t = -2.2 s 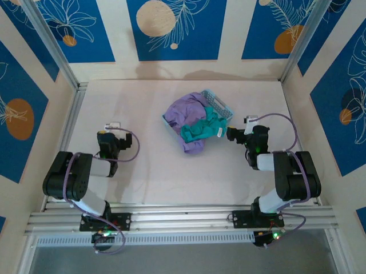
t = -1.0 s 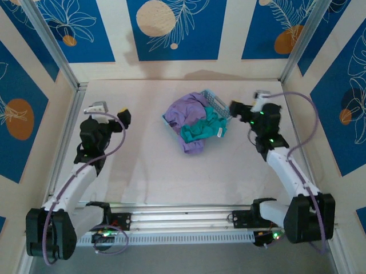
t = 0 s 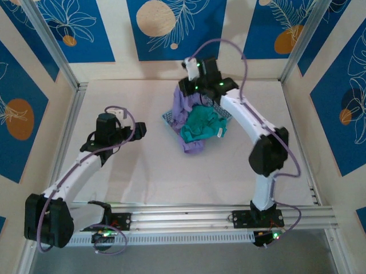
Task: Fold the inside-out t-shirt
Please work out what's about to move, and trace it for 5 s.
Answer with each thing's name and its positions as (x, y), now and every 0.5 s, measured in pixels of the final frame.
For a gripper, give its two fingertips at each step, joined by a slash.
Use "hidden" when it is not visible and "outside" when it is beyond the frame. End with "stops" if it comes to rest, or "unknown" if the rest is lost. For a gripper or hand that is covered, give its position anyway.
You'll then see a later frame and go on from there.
purple t-shirt: (186, 114) (176, 110) (162, 101) (122, 88) (110, 100) (131, 119) (141, 127) (141, 130) (142, 133) stops
teal garment: (202, 124) (200, 124) (194, 122) (186, 121) (185, 123) (206, 128) (217, 131) (246, 123) (270, 115) (280, 112) (284, 110)
light blue plastic basket: (198, 118) (196, 119) (195, 119) (195, 120) (197, 120) (211, 122) (219, 123) (248, 118) (270, 112) (276, 107) (279, 106)
robot's left gripper: (125, 127)/(143, 126) (137, 92)/(153, 96) (146, 72)/(146, 72) (80, 20)/(80, 20) (99, 47)/(99, 47) (129, 86)/(129, 86) (135, 101)/(135, 101) (133, 106)/(133, 106) (136, 114)/(136, 114) (144, 115)/(144, 115) (144, 115)/(144, 115)
robot's right gripper: (179, 85)/(180, 84) (156, 64)/(156, 64) (171, 69)/(181, 66) (206, 119)/(219, 121) (210, 126)/(220, 129) (251, 97)/(261, 100) (191, 120)/(203, 118) (222, 117)/(223, 117) (257, 109)/(258, 108) (211, 100)/(225, 94) (157, 136)/(160, 133)

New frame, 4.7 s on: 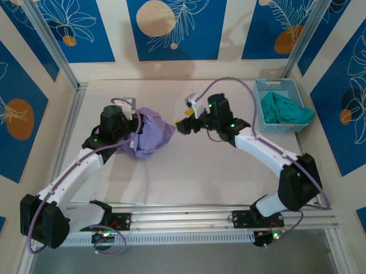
purple t-shirt: (143, 134) (143, 134) (166, 128) (174, 131) (173, 116) (174, 102) (174, 121) (174, 130) (174, 140) (174, 143) (174, 143)
robot's left gripper: (144, 116)/(144, 116) (145, 115)/(145, 115) (149, 112)/(163, 114) (135, 141)/(145, 140) (128, 100)/(128, 100) (88, 66)/(88, 66) (71, 80)/(71, 80) (119, 76)/(131, 74) (120, 128)/(136, 125) (149, 151)/(163, 155) (131, 156)/(147, 157)
robot's right gripper: (176, 122)/(186, 113) (163, 129)/(163, 128) (219, 98)/(219, 98) (223, 109)/(223, 109) (242, 87)/(242, 87) (267, 70)/(268, 70) (284, 81)/(284, 81) (237, 63)/(243, 64) (217, 130)/(226, 131) (217, 158)/(225, 159) (220, 158)/(229, 161)

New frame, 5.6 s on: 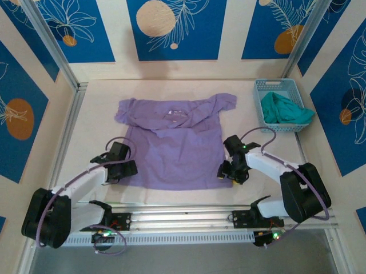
purple t-shirt: (174, 143) (174, 142) (165, 117) (167, 97) (169, 77) (170, 84) (170, 131) stops
robot's left gripper: (114, 175)/(131, 169) (128, 168)/(129, 168) (114, 101)/(114, 101) (106, 64)/(106, 64) (101, 20)/(101, 20) (123, 121)/(123, 121) (130, 167)/(141, 164) (188, 162)/(196, 173) (199, 167)/(203, 176) (198, 167)/(198, 167) (191, 146)/(191, 146)
robot's right gripper: (221, 177)/(233, 181) (224, 173)/(224, 173) (239, 103)/(239, 103) (267, 65)/(268, 65) (261, 16)/(261, 16) (236, 97)/(236, 97) (226, 141)/(226, 141) (228, 132)/(228, 133) (230, 130)/(230, 130) (231, 130)/(231, 130) (212, 138)/(224, 139)

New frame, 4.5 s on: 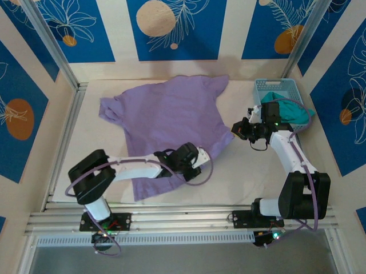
robot's left gripper: (198, 167)/(198, 167) (191, 146)/(191, 146) (187, 144)/(187, 144) (180, 148)/(185, 152) (173, 143)/(184, 150) (185, 143)/(185, 143) (184, 138)/(184, 138) (181, 133)/(181, 133) (183, 124)/(183, 124) (188, 113)/(188, 113) (187, 85)/(187, 85)
robot's right gripper: (231, 130)/(231, 130) (213, 138)/(225, 138) (196, 146)/(205, 141) (194, 130)/(194, 130) (196, 135)/(196, 134) (199, 136)/(199, 136) (190, 157)/(201, 149) (180, 161)/(186, 154) (176, 146)/(183, 140) (170, 137)/(182, 130) (175, 136)/(188, 132)

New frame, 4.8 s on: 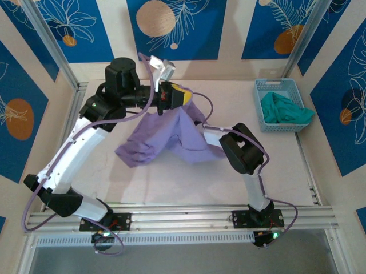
purple t-shirt: (170, 134) (169, 133) (170, 131) (172, 129) (173, 127) (172, 139) (174, 140) (176, 144) (177, 147) (177, 146) (174, 136)
robot's left gripper: (191, 95)/(191, 96) (169, 78)/(169, 78) (154, 101)/(154, 101) (139, 114)/(139, 114) (128, 136)/(128, 136) (151, 132)/(163, 131) (172, 137)/(173, 137) (140, 133)/(143, 132) (158, 134)/(171, 138) (166, 131)/(166, 131) (146, 102)/(146, 102)
robot's right gripper: (174, 136)/(187, 131) (184, 137)/(184, 136) (173, 121)/(173, 121) (175, 103)/(175, 103) (191, 92)/(191, 92) (192, 122)/(192, 122) (199, 118)/(199, 118) (211, 123)/(212, 123) (210, 137)/(210, 137) (214, 132)/(214, 132) (224, 137)/(224, 137)

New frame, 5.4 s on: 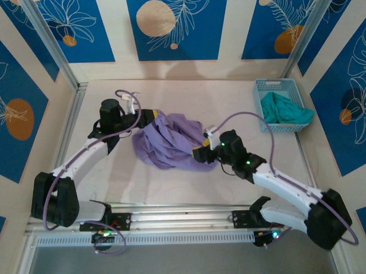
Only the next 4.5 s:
purple t-shirt: (173, 142) (172, 143) (173, 144) (174, 144) (175, 144) (175, 144) (176, 145) (177, 145) (198, 125) (202, 133)
robot's left gripper: (157, 113)/(157, 113) (158, 115)/(158, 115) (151, 128)/(151, 128) (144, 147)/(145, 147) (151, 144)/(163, 149) (159, 147)/(164, 151) (156, 137)/(156, 137) (156, 137)/(156, 137) (161, 108)/(161, 108) (173, 95)/(173, 95)
robot's right gripper: (194, 149)/(203, 143) (172, 137)/(172, 137) (180, 150)/(180, 150) (177, 147)/(183, 143) (190, 141)/(197, 139) (198, 142)/(205, 141) (190, 140)/(199, 137) (185, 124)/(186, 124) (227, 89)/(227, 89) (213, 109)/(223, 109)

